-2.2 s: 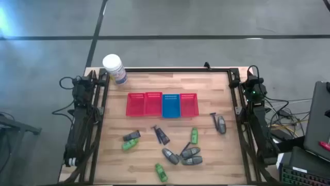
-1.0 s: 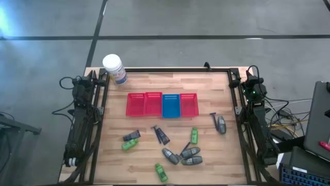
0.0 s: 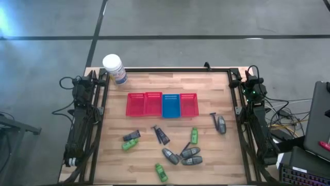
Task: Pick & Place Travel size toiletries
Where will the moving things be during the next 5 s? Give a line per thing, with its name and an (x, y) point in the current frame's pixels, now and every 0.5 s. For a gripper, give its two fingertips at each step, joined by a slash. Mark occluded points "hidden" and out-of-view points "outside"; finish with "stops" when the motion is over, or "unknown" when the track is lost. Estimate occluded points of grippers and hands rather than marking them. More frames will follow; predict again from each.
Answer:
robot's right gripper: (238, 72)/(244, 71) (237, 72)/(245, 71) (236, 72)/(246, 71) (236, 72)/(247, 71) (236, 72)/(246, 71) (237, 72)/(245, 71) (238, 72)/(245, 71) (238, 72)/(245, 71) (237, 72)/(245, 71) (221, 81)/(220, 82) (221, 81)/(216, 83)

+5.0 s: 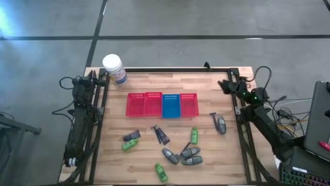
dark disposable razor: (214, 120) (214, 120) (214, 120) (214, 120) (214, 121) (205, 111) (194, 104) (189, 106) stops
robot's left gripper: (93, 71)/(95, 71) (92, 71)/(94, 71) (94, 71)/(96, 71) (95, 71)/(96, 71) (94, 71)/(96, 71) (94, 71)/(96, 71) (94, 71)/(96, 71) (97, 71)/(98, 71) (113, 75)/(114, 75) (134, 96)/(134, 96) (148, 122)/(149, 123)
robot's right gripper: (221, 81)/(216, 83) (208, 102)/(210, 107) (211, 112)/(220, 112) (209, 119)/(216, 118) (211, 121)/(216, 119) (208, 113)/(208, 113) (191, 97)/(191, 97) (187, 103)/(190, 102) (185, 91)/(193, 90) (189, 96)/(198, 93) (191, 97)/(198, 91)

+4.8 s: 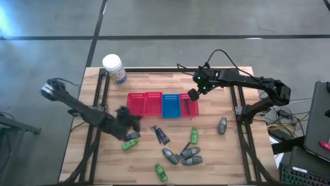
dark disposable razor: (157, 134) (157, 134) (158, 133) (157, 132) (156, 131) (155, 130) (153, 129) (152, 129) stops
robot's left gripper: (142, 115)/(142, 116) (150, 129)/(155, 130) (155, 131)/(159, 131) (157, 129)/(157, 129) (156, 117)/(156, 117) (155, 128)/(156, 128) (150, 130)/(156, 131) (152, 122)/(158, 123) (148, 124)/(154, 125) (147, 124)/(153, 125) (148, 125)/(151, 126)
robot's right gripper: (190, 97)/(198, 91) (193, 95)/(200, 88) (193, 92)/(201, 85) (194, 94)/(200, 88) (189, 101)/(193, 97) (187, 107)/(190, 103) stops

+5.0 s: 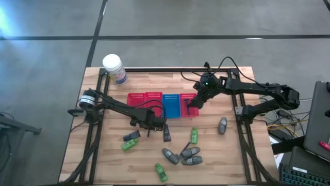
dark disposable razor: (150, 128) (150, 128) (154, 128) (159, 108) (163, 88) (164, 87) (166, 89) (171, 90) (177, 91) (183, 97) (186, 102)
robot's left gripper: (148, 125)/(151, 126) (149, 126)/(150, 126) (153, 126)/(154, 127) (160, 89)/(161, 89) (163, 86)/(163, 86) (164, 86)/(164, 86) (164, 87)/(165, 87) (163, 88)/(165, 89) (151, 92)/(158, 95) (143, 88)/(150, 92) (142, 85)/(147, 89)
robot's right gripper: (187, 106)/(191, 102) (187, 106)/(191, 102) (187, 107)/(191, 102) (184, 105)/(183, 101) (174, 102)/(169, 98) (165, 100)/(161, 96) (164, 98)/(162, 96) (162, 96)/(162, 96) (172, 94)/(172, 94) (190, 106)/(191, 106) (190, 108)/(191, 108)

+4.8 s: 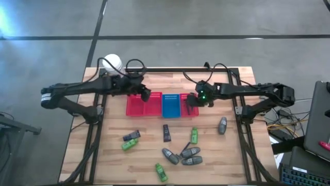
dark disposable razor: (186, 101) (187, 105) (188, 108) stops
dark navy tube: (132, 136) (132, 136) (132, 136) (132, 136) (132, 136) (133, 134) (134, 132) (141, 117) (154, 106) (165, 103) (165, 102)
robot's left gripper: (145, 85)/(150, 90) (139, 88)/(144, 92) (138, 90)/(142, 95) (119, 114)/(123, 120) (124, 132)/(126, 139) (125, 134)/(126, 141) (127, 136)/(128, 140) (136, 117)/(138, 121) (150, 104)/(151, 108) (160, 102)/(161, 106) (160, 101)/(161, 105)
robot's right gripper: (190, 106)/(191, 106) (189, 110)/(190, 110) (188, 111)/(191, 111) (187, 104)/(192, 103) (187, 105)/(193, 102) (187, 106)/(193, 102) (187, 106)/(192, 103) (178, 103)/(182, 104) (171, 101)/(174, 103) (167, 102)/(171, 102) (165, 103)/(167, 103)

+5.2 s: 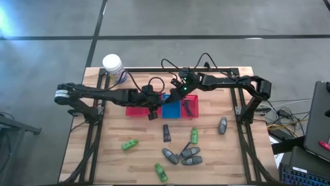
dark navy tube: (165, 101) (165, 101) (170, 101) (175, 103) (174, 106) (172, 107) stops
robot's left gripper: (160, 100)/(161, 105) (160, 99)/(161, 104) (159, 103)/(160, 109) (152, 110)/(154, 116) (145, 101)/(148, 106) (141, 105)/(144, 110) (140, 115)/(142, 120) (142, 116)/(145, 121) (131, 109)/(132, 115) (124, 107)/(125, 114) (121, 108)/(121, 114)
robot's right gripper: (164, 103)/(166, 103) (166, 103)/(167, 103) (171, 103)/(171, 103) (179, 103)/(179, 103) (179, 106)/(179, 106) (171, 104)/(173, 102) (178, 98)/(183, 91) (184, 113)/(191, 108) (170, 119)/(179, 118) (163, 127)/(172, 124) (163, 129)/(169, 127)

